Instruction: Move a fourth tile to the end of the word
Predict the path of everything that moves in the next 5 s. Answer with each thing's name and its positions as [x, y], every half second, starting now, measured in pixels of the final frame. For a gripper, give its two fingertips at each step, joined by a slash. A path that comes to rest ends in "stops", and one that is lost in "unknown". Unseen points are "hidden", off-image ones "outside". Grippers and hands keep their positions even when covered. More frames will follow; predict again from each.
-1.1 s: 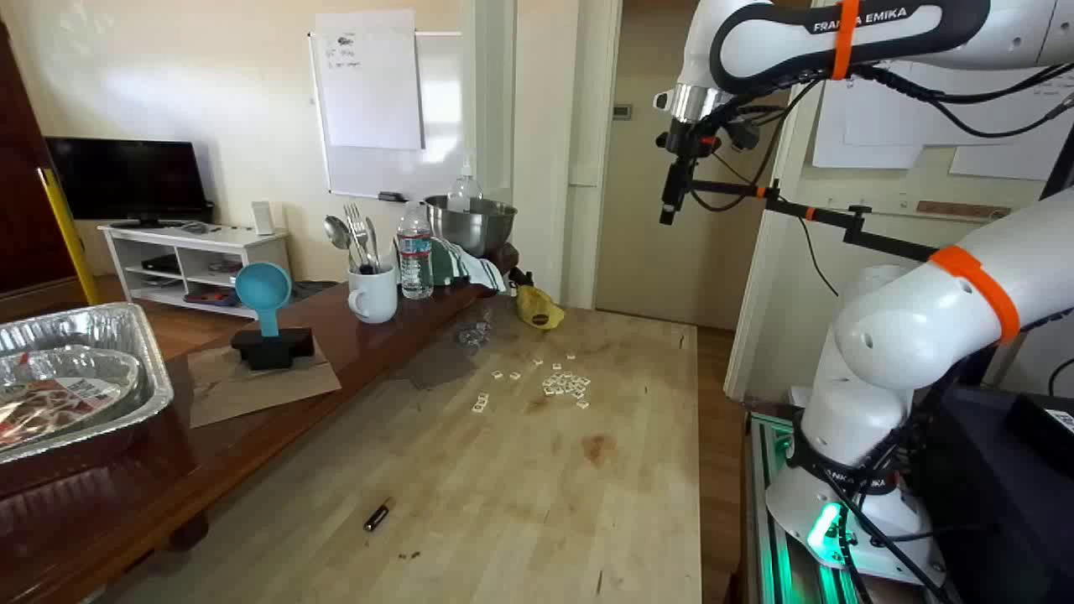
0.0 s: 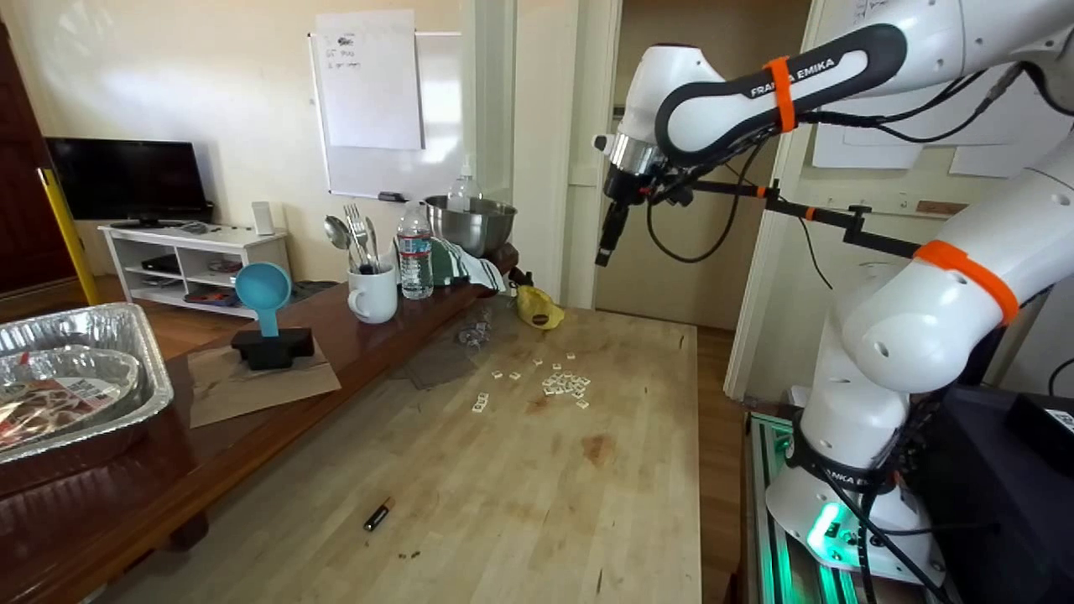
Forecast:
gripper: [607, 244]/[602, 264] [564, 284]/[562, 306] [555, 297]/[552, 317] [545, 311]/[542, 329] [522, 343]/[522, 349] [508, 358]/[508, 358] [499, 369]/[499, 369] [496, 373]/[496, 373] [497, 378]/[497, 378] stops

